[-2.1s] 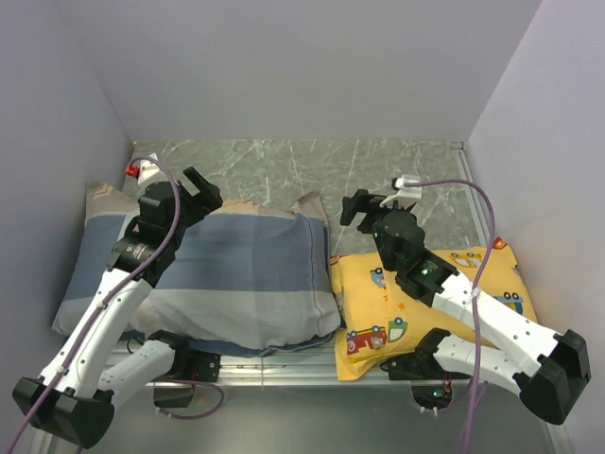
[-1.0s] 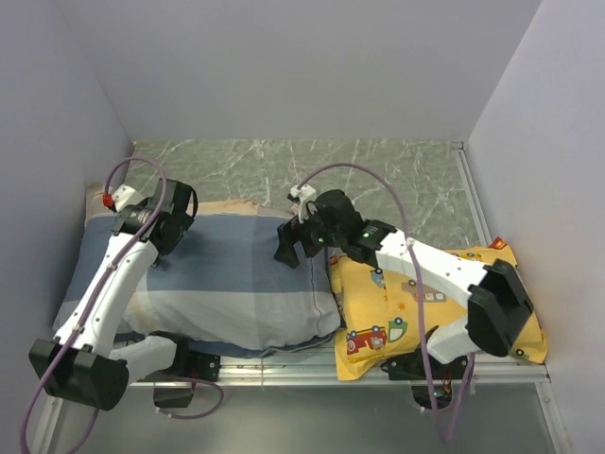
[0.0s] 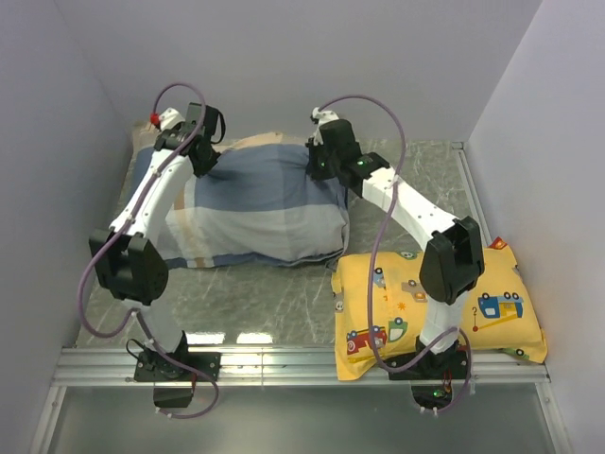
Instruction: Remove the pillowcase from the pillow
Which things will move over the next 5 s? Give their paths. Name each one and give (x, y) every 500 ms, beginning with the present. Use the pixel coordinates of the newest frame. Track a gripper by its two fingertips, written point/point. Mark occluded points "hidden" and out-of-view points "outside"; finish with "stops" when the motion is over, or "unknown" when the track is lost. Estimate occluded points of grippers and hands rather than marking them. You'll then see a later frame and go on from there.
blue striped pillowcase: (241, 201) (242, 197) (243, 197) (243, 197) (249, 195) (266, 188) (274, 184) (263, 186) (246, 189) (241, 193) (249, 195)
robot's left gripper: (204, 167)/(204, 167) (214, 159)/(214, 159) (216, 159)/(216, 159) (216, 159)/(216, 159) (213, 142)/(213, 142) (153, 74)/(179, 54) (229, 191)/(257, 178) (239, 181)/(239, 181) (186, 188)/(186, 188) (163, 172)/(163, 172) (171, 177)/(182, 165)
robot's right gripper: (307, 171)/(307, 170) (266, 245)/(288, 220) (273, 266)/(289, 243) (280, 248)/(280, 247) (264, 206)/(264, 206) (304, 118)/(304, 118) (298, 154)/(298, 154) (290, 151)/(315, 149) (313, 205)/(337, 204) (333, 201)/(333, 201) (343, 200)/(344, 200)

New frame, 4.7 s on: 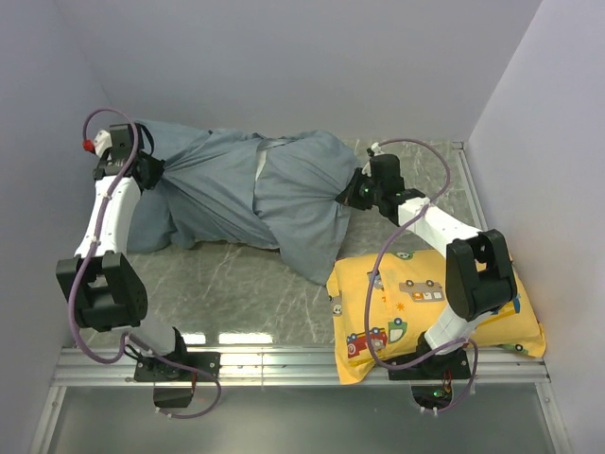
blue striped pillowcase: (246, 195) (251, 196) (244, 193) (242, 192) (238, 194) (237, 194) (235, 193) (236, 192) (234, 188) stops
robot's left gripper: (158, 174)/(158, 174) (185, 171)/(208, 155) (241, 191)/(269, 184) (238, 202)/(245, 199) (223, 201)/(223, 201) (223, 198)/(223, 198) (222, 199)/(222, 199) (233, 198)/(233, 198) (236, 193)/(236, 193) (232, 194)/(233, 192) (231, 176)/(257, 167)
robot's right gripper: (339, 199)/(339, 199) (347, 199)/(350, 200) (339, 193)/(357, 195) (292, 183)/(315, 181) (255, 204)/(279, 196) (327, 200)/(327, 200) (326, 208)/(345, 208) (268, 196)/(298, 191) (320, 209)/(320, 209) stops

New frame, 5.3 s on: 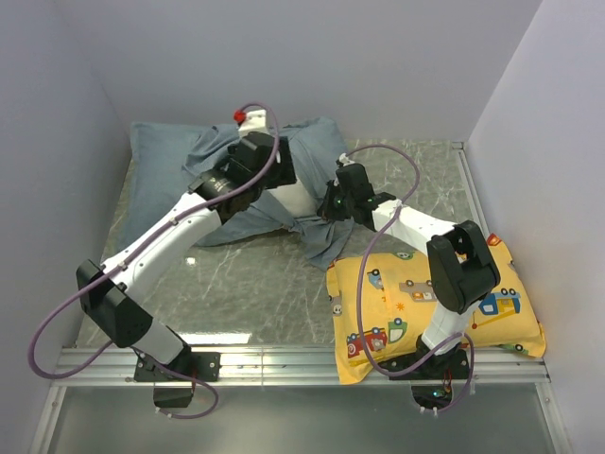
blue striped pillowcase: (233, 185) (232, 185) (231, 183) (227, 178) (215, 191) (211, 202) (212, 205) (208, 218) (204, 228) (210, 237) (210, 237)
white pillow: (244, 182) (244, 182) (243, 180) (239, 174) (228, 182) (225, 190) (225, 193) (227, 204) (228, 217) (232, 227) (234, 228)
robot's left gripper: (260, 172)/(290, 168) (278, 199)/(308, 203) (290, 190)/(290, 190) (259, 164)/(259, 164) (253, 173)/(253, 173) (250, 174)/(250, 174) (250, 161)/(250, 161) (266, 193)/(266, 193) (274, 213)/(274, 213) (276, 219)/(276, 219) (280, 225)/(280, 225)
robot's right gripper: (319, 213)/(319, 213) (317, 212)/(317, 212) (320, 210)/(320, 210) (329, 199)/(329, 199) (321, 195)/(324, 196) (301, 215)/(315, 217) (294, 198)/(308, 202) (308, 175)/(320, 182) (317, 180)/(333, 187) (304, 172)/(326, 169) (308, 165)/(308, 165)

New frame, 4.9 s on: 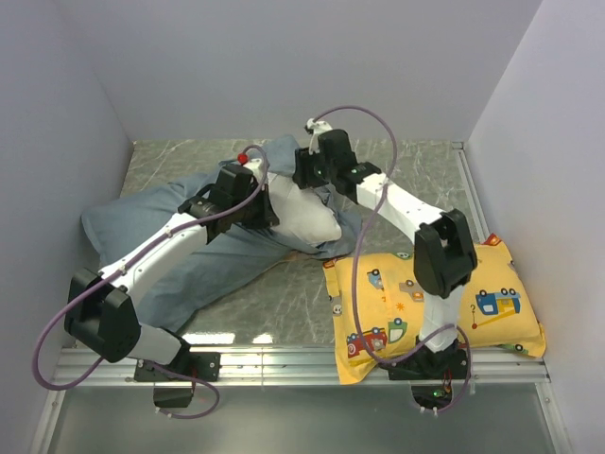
blue striped pillowcase: (210, 237) (211, 237) (208, 236) (199, 248) (199, 246) (199, 244) (191, 239) (200, 240) (213, 226) (219, 234) (222, 231)
white pillow: (233, 228) (236, 228) (236, 226) (232, 238) (232, 238) (232, 237) (233, 228) (239, 211) (249, 203) (268, 210) (270, 208)
robot's left gripper: (278, 222)/(278, 222) (274, 225)/(274, 225) (263, 199)/(280, 200) (292, 159)/(323, 162) (293, 198)/(309, 203) (303, 195)/(303, 195) (303, 191)/(303, 191) (288, 140)/(288, 140) (302, 133)/(302, 133) (311, 135)/(331, 135) (244, 161)/(273, 153)
robot's right gripper: (294, 179)/(310, 175) (329, 167)/(329, 167) (305, 192)/(305, 192) (302, 188)/(302, 188) (303, 190)/(303, 190) (307, 183)/(307, 183) (300, 149)/(300, 149) (288, 170)/(289, 171) (339, 148)/(350, 158) (339, 161)/(357, 166) (312, 188)/(335, 187)

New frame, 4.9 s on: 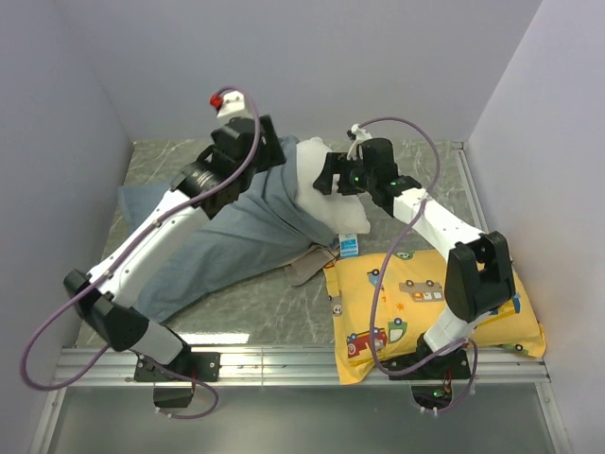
blue striped pillowcase: (221, 232) (225, 227) (235, 216) (246, 213) (251, 211) (251, 209) (269, 199) (270, 196) (264, 196) (252, 198) (211, 219)
white pillow: (269, 208) (273, 205) (285, 197) (298, 196) (304, 196) (304, 196) (322, 189) (324, 187) (319, 187) (309, 191) (284, 204)
robot's left gripper: (250, 153)/(279, 145) (250, 193)/(262, 191) (215, 166)/(215, 166) (216, 175)/(241, 167) (256, 224)/(285, 221) (286, 240)/(287, 239) (177, 219)/(177, 219) (260, 232)/(279, 226) (302, 221)/(313, 218) (225, 206)/(225, 206) (182, 212)/(182, 212)
robot's right gripper: (313, 185)/(336, 184) (319, 189)/(319, 189) (349, 174)/(349, 174) (363, 181)/(363, 181) (365, 182)/(365, 182) (363, 185)/(363, 185) (384, 174)/(384, 174) (378, 175)/(378, 175) (374, 176)/(374, 176) (370, 175)/(370, 175) (356, 177)/(357, 178)

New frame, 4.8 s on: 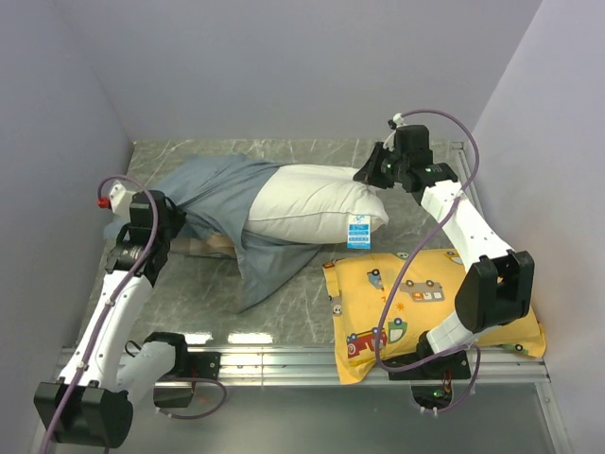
blue striped pillowcase: (216, 219) (202, 218) (197, 217) (200, 217) (239, 217) (249, 212) (245, 209) (241, 206) (227, 204) (220, 206) (226, 207)
white pillow: (287, 203) (277, 205) (272, 206) (271, 206) (288, 201) (298, 199) (300, 199) (299, 196) (294, 192) (294, 192) (301, 195)
robot's left gripper: (177, 210)/(177, 210) (186, 195)/(186, 195) (187, 198)/(187, 198) (185, 195)/(185, 195) (198, 151)/(201, 149) (238, 170)/(265, 162) (263, 207)/(288, 201) (263, 198)/(263, 198) (189, 177)/(189, 177) (179, 171)/(179, 171) (203, 155)/(203, 155)
robot's right gripper: (358, 177)/(358, 177) (341, 167)/(367, 166) (265, 235)/(289, 208) (281, 220)/(281, 220) (308, 144)/(308, 144) (302, 151)/(304, 151) (307, 146)/(333, 145) (341, 188)/(366, 191) (353, 184)/(353, 184) (361, 184)/(368, 188) (320, 177)/(347, 175)

